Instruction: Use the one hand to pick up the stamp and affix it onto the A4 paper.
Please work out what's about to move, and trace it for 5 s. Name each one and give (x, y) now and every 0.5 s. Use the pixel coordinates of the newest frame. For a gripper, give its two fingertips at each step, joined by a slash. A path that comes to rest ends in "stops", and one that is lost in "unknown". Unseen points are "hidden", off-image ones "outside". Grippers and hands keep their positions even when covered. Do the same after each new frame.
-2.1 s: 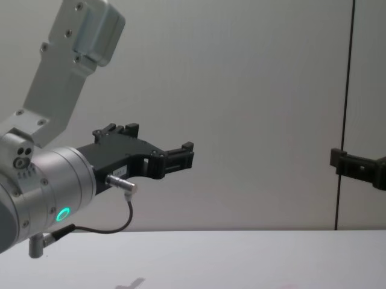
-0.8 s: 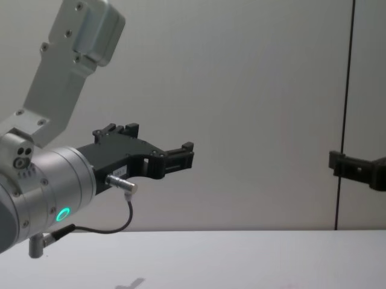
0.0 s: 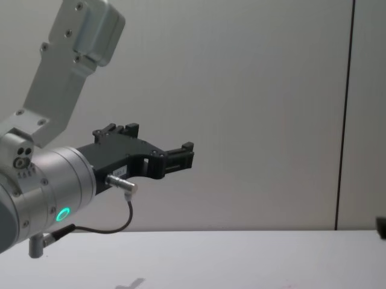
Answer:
wooden stamp: hidden hidden hidden hidden hidden hidden hidden hidden (370, 229) (352, 267) (356, 288)
right gripper: (379, 226)/(385, 211) outside outside outside outside outside outside outside (363, 225)/(382, 220) (345, 263)/(366, 258) outside

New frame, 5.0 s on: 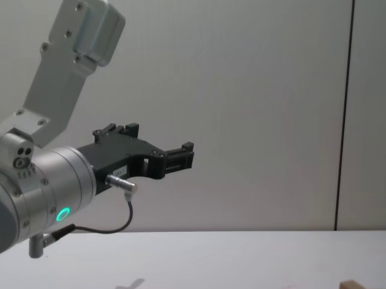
wooden stamp: (356, 288) hidden hidden hidden hidden (340, 277) (358, 243) hidden hidden hidden hidden

